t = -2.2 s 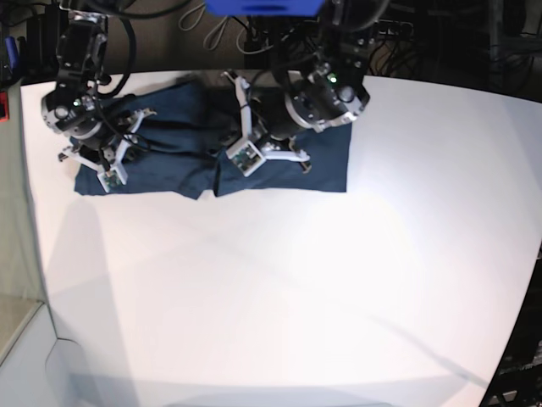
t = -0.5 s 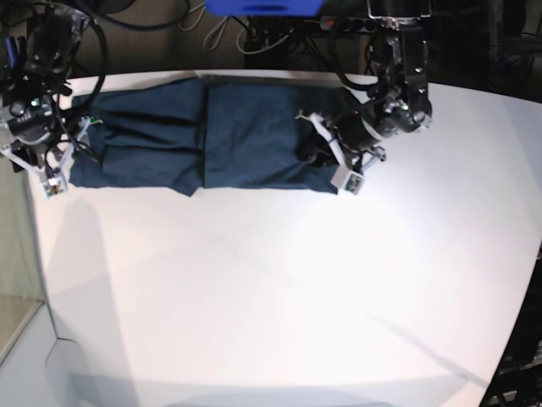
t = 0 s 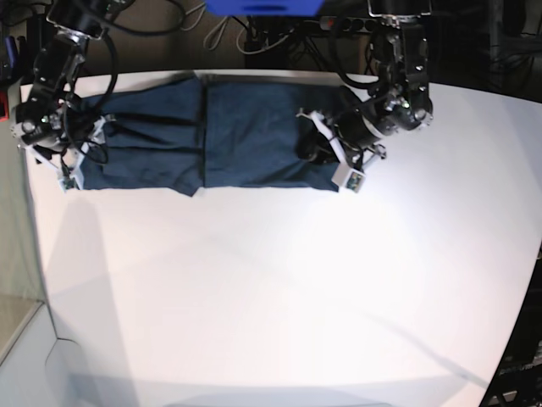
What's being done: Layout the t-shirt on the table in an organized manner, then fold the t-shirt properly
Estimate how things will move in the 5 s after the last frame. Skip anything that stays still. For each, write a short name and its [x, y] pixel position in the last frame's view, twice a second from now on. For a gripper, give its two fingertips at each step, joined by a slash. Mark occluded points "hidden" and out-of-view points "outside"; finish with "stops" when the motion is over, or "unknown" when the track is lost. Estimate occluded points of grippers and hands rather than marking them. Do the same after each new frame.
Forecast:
dark blue t-shirt: [211, 137] [216, 143] [219, 148] [219, 148] [237, 148] [258, 148] [279, 149] [282, 150] [284, 150] [286, 150] [290, 148]
robot's left gripper: [310, 158]/[301, 154] [318, 158]/[309, 153] [318, 159]/[310, 155] [319, 160]/[310, 156] [320, 168]/[312, 163] [320, 168]/[312, 163] [321, 168]/[312, 164] [327, 190]/[317, 184] [366, 168]/[357, 166] [363, 169]/[355, 167] [379, 179]/[370, 176]
robot's right gripper: [98, 141]/[70, 149] [113, 156]/[91, 160] [105, 158]/[102, 158] [85, 172]/[81, 173] [164, 160]/[160, 163] [249, 164]/[245, 168] [304, 152]/[301, 156] [304, 150]/[301, 154] [308, 162]/[305, 166] [349, 146]/[347, 150] [353, 146]/[351, 150]

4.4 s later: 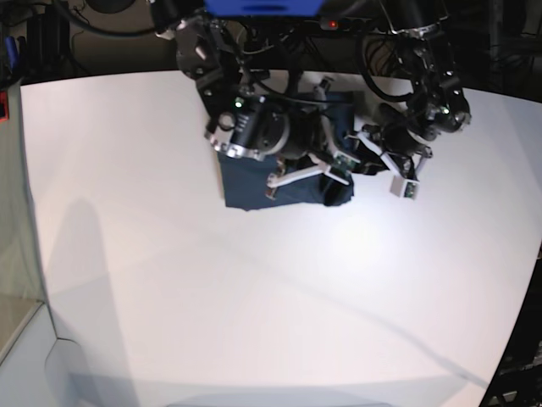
dark blue t-shirt: [285, 151] [289, 148] [292, 145] [299, 144] [298, 145] [293, 145] [278, 147] [256, 163] [228, 175] [212, 178] [200, 181]
robot's left gripper: [361, 169]/[352, 167] [376, 172]/[366, 169] [425, 171]/[415, 169] [438, 169]/[425, 167] [424, 158]/[387, 155] [362, 149]/[331, 152] [334, 161]/[302, 160] [299, 179]/[294, 177] [253, 216]/[250, 211] [205, 214]/[204, 209] [199, 229]/[201, 210]
robot's right gripper: [341, 147]/[339, 151] [354, 146]/[351, 150] [354, 145]/[352, 149] [374, 136]/[358, 169] [308, 166]/[287, 197] [292, 160]/[272, 189] [283, 160]/[263, 190] [180, 212]/[152, 232] [79, 188]/[50, 198] [69, 155]/[40, 162] [59, 138]/[31, 144]

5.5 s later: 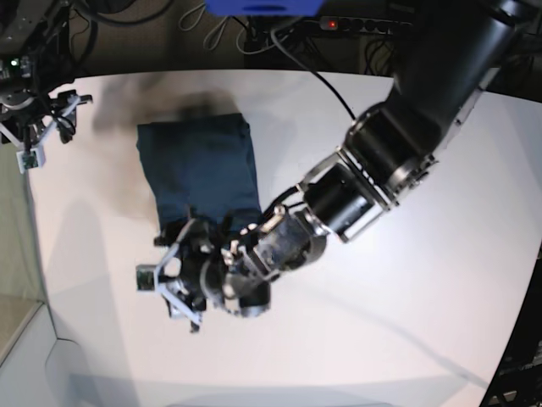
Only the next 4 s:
robot's left gripper: [165, 276]/[165, 241] [323, 278]/[322, 277] [393, 186]/[393, 186] [414, 157]/[414, 156] [439, 134]/[438, 134] [447, 33]/[447, 33] outside outside outside
robot's right gripper: [68, 139]/[39, 144] [133, 163]/[131, 163] [212, 156]/[211, 157] [234, 122]/[233, 122] [189, 113]/[187, 114] [104, 42]/[103, 42] outside outside outside

